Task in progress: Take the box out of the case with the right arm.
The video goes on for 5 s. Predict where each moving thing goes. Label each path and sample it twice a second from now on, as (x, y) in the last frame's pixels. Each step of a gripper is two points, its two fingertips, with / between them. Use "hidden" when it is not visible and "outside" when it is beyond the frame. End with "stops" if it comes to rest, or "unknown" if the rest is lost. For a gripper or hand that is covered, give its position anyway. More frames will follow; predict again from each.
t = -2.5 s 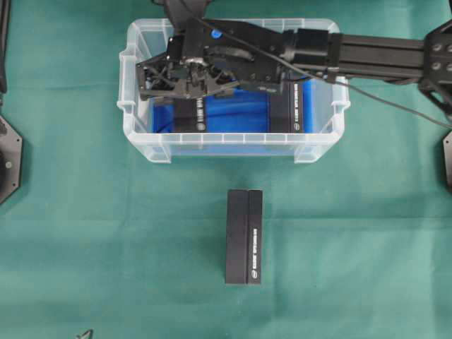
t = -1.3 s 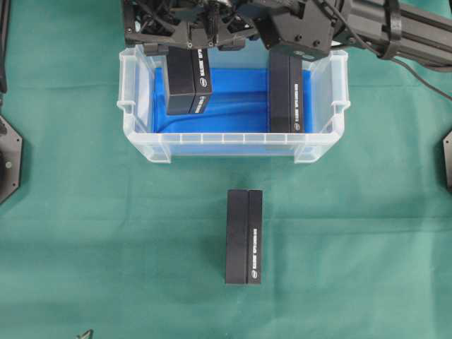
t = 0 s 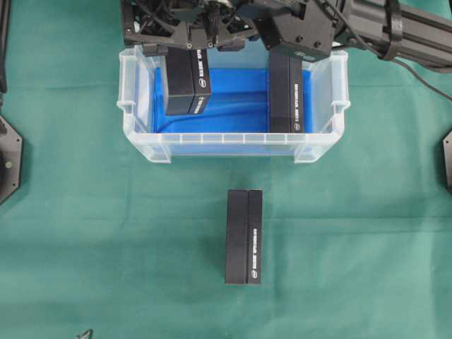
black box with white lettering: (187, 59) (187, 59) (186, 64) (186, 99) (182, 169) (181, 205) (185, 228) (189, 233) (184, 231) (179, 229) (177, 231)
robot's right gripper: (159, 34)/(204, 38) (159, 35)/(204, 38) (158, 40)/(203, 42) (156, 75)/(202, 76) (153, 157)/(201, 156) (160, 217)/(209, 213) (162, 218)/(211, 213) (163, 222)/(208, 222) (159, 229)/(198, 229) (162, 224)/(199, 227) (159, 226)/(196, 229)

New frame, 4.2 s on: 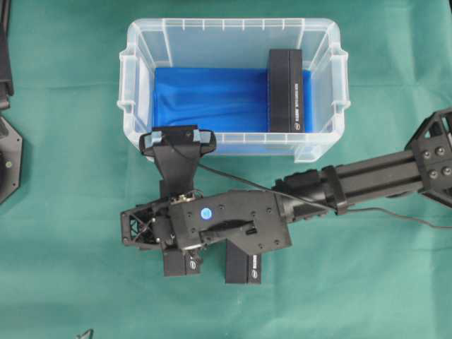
robot's right gripper: (158, 224)/(195, 225) (161, 225)/(198, 228) (159, 227)/(196, 229) (150, 229)/(200, 231) (153, 222)/(204, 223) (172, 190)/(229, 193) (162, 203)/(221, 204) (243, 204)/(304, 205) (334, 200)/(394, 200) (404, 186)/outside (409, 164)/outside

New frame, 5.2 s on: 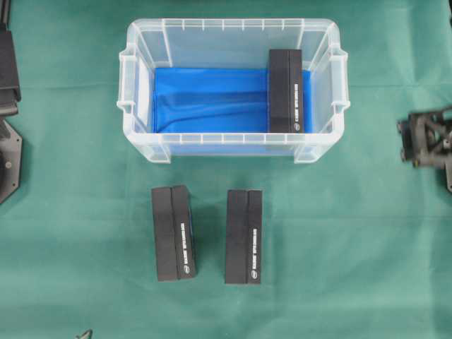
robot's right gripper: (409, 136)/outside (404, 65)/outside (403, 54)/outside (403, 56)/outside (371, 57)/(421, 60) (311, 51)/(360, 52) (268, 64)/(316, 63) (271, 67)/(320, 65) stops

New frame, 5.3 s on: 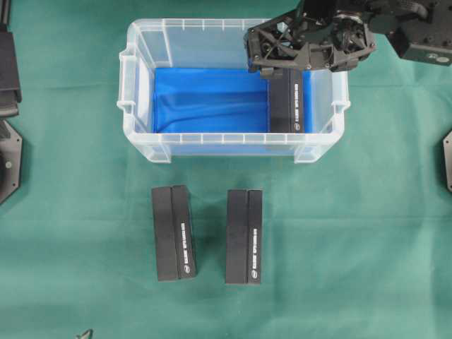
black box with white lettering: (285, 94) (285, 94) (285, 94) (285, 94) (284, 94) (286, 93) (284, 93) (284, 87) (291, 73) (299, 59) (302, 52)
robot's right gripper: (268, 69)/(317, 69) (267, 74)/(315, 74) (267, 87)/(312, 86) (264, 90)/(307, 91) (263, 93)/(306, 93) (268, 93)/(303, 93) (266, 92)/(301, 92) (265, 84)/(301, 84) (272, 59)/(313, 60) (277, 39)/(322, 40) (283, 27)/(330, 28)

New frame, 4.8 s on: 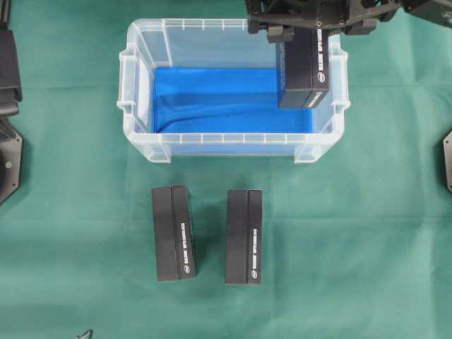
black box with white lettering: (302, 52) (303, 52) (303, 53) (303, 59) (304, 82) (308, 142) (320, 199) (322, 220) (311, 236) (313, 239) (314, 238)
robot's right gripper: (283, 28)/(329, 29) (283, 27)/(330, 28) (283, 28)/(330, 29) (283, 29)/(329, 29) (283, 60)/(330, 57) (285, 132)/(333, 127) (305, 208)/(355, 203) (309, 214)/(357, 210) (298, 231)/(338, 231) (301, 236)/(337, 237) (297, 236)/(338, 237)

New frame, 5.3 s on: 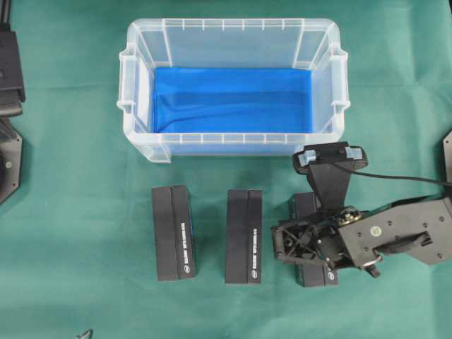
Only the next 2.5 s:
robot's right gripper: (293, 236)/(342, 237) (301, 223)/(355, 224) (312, 203)/(373, 201) (374, 201)/(433, 203) (426, 192)/outside (421, 136)/outside

